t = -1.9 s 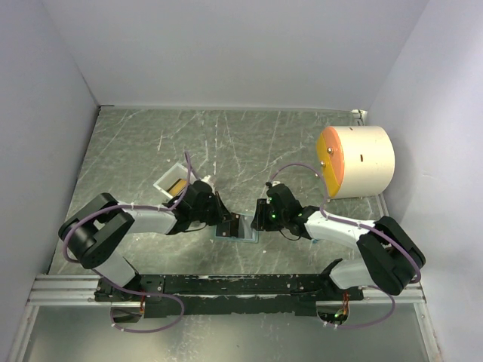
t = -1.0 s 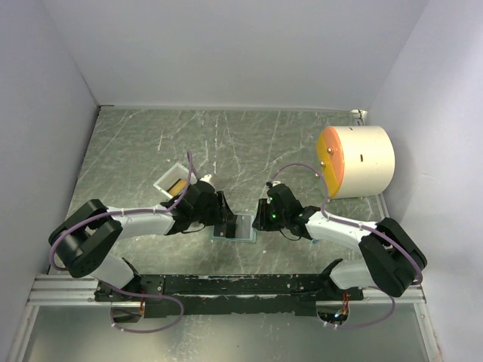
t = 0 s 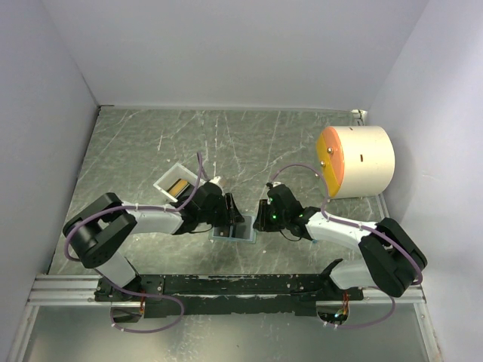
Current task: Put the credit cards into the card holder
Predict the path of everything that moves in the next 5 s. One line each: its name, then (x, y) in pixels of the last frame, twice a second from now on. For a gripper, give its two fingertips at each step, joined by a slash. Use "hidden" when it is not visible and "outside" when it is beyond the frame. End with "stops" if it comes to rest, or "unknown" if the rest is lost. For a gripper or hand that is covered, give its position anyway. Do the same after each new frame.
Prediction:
light blue card holder: (233, 228) (236, 229) (239, 230) (239, 230) (239, 230) (239, 230) (241, 230) stops
black credit card: (241, 228) (244, 228) (247, 228) (247, 228) (246, 228) (245, 228) (239, 228) (232, 228) stops
robot's left gripper: (234, 222)/(244, 220) (238, 223)/(248, 221) (233, 216)/(243, 215) (222, 222)/(222, 222) (215, 231)/(215, 231) (217, 231)/(217, 231) (217, 231)/(217, 231) (221, 230)/(221, 230) (218, 230)/(218, 230) (212, 212)/(218, 212) (216, 227)/(217, 227)
robot's right gripper: (254, 226)/(259, 226) (255, 225)/(260, 225) (255, 218)/(264, 218) (244, 223)/(255, 223) (240, 224)/(255, 224) (236, 224)/(250, 224) (233, 222)/(247, 223) (226, 222)/(238, 222) (231, 223)/(243, 224) (240, 222)/(252, 221) (242, 223)/(259, 222)

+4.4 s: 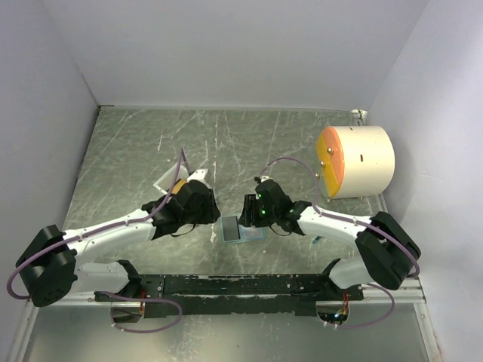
robot's left gripper: (213, 213)/(219, 213) (217, 225)/(217, 225) (218, 230)/(218, 230) stops
robot's right gripper: (240, 222)/(251, 221) (242, 223)/(258, 221) (241, 222)/(259, 221) (236, 223)/(253, 224) (235, 220)/(250, 221) (244, 222)/(261, 223) (245, 219)/(262, 220) (244, 221)/(261, 220) (241, 222)/(257, 223) (236, 222)/(251, 223) (234, 221)/(248, 222)

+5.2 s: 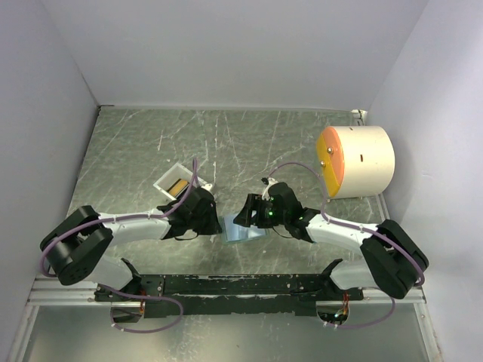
robot's left gripper: (221, 230)/(221, 230) (222, 227)/(222, 227) (218, 214)/(224, 214) (190, 183)/(200, 184) (176, 177)/(188, 181) (177, 180)/(188, 187) (177, 179)/(188, 187) (176, 179)/(185, 187) (177, 180)/(184, 186) (185, 186)/(188, 189) (184, 180)/(190, 185)
robot's right gripper: (234, 221)/(248, 221) (243, 221)/(258, 222) (250, 213)/(263, 213) (247, 221)/(251, 221) (249, 219)/(254, 219) (249, 208)/(258, 207) stops

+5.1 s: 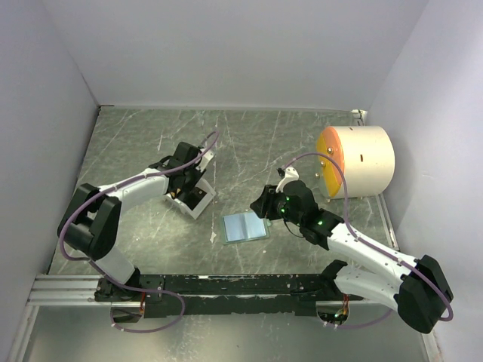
robot's left gripper: (183, 180)/(190, 185) (178, 182)/(187, 189) (186, 185)/(190, 188) (189, 187)/(191, 188) (186, 182)/(186, 182) (179, 183)/(187, 189) (182, 184)/(187, 188) (186, 187)/(190, 190) (186, 186)/(186, 186) (179, 172)/(179, 172) (182, 173)/(182, 173)
robot's right gripper: (252, 205)/(261, 204) (252, 205)/(261, 204) (252, 205)/(261, 204) (252, 205)/(261, 204) (252, 205)/(261, 204) (252, 205)/(260, 204) (252, 205)/(261, 204) (252, 205)/(261, 204) (252, 205)/(261, 204) (251, 205)/(260, 204) (242, 202)/(250, 201)

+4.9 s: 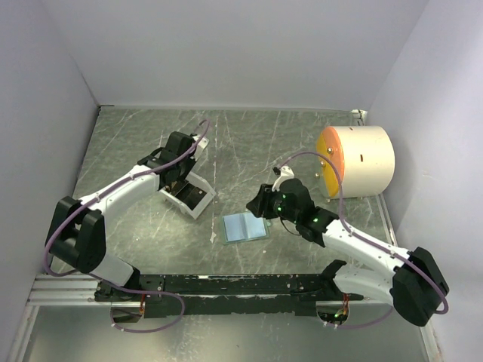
gold credit card with black stripe: (178, 186) (180, 186) (181, 186) (183, 186) (187, 187) (195, 186) (208, 182) (221, 181) (227, 181) (228, 182) (227, 189)
robot's left gripper: (181, 171)/(181, 171) (185, 175)/(185, 175) (187, 174)/(187, 174) (191, 172)/(191, 172) (194, 173)/(194, 173) (197, 173)/(199, 174) (198, 152)/(211, 155) (212, 173)/(220, 175) (219, 181)/(221, 181) (221, 181)/(221, 181) (222, 188)/(222, 188)
robot's right gripper: (247, 205)/(256, 204) (224, 194)/(230, 194) (203, 189)/(210, 191) (187, 180)/(195, 183) (186, 183)/(194, 186) (194, 186)/(195, 186) (214, 182)/(215, 182) (231, 184)/(231, 184) (230, 184)/(230, 184) (231, 188)/(234, 189) (243, 199)/(256, 201)

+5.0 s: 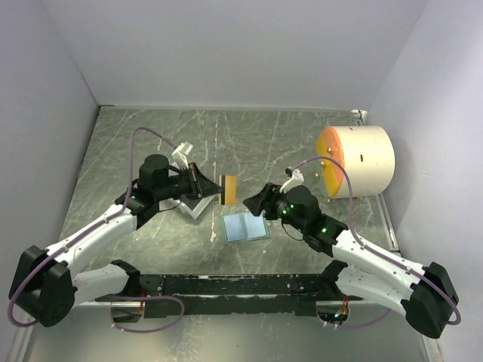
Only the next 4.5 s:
gold credit card with black stripe: (227, 190) (241, 213) (238, 218) (236, 222) (240, 224) stops
robot's left gripper: (222, 190)/(222, 190) (236, 212)/(236, 212) (233, 216)/(233, 216) (232, 220)/(232, 220) (236, 222)/(236, 222) stops
robot's right gripper: (245, 200)/(258, 202) (259, 211)/(269, 211) (258, 220)/(265, 220) (254, 227)/(260, 227) (255, 219)/(268, 218) (257, 224)/(266, 224) (257, 225)/(265, 225) (257, 225)/(265, 225) (257, 225)/(266, 225) (261, 226)/(268, 226)

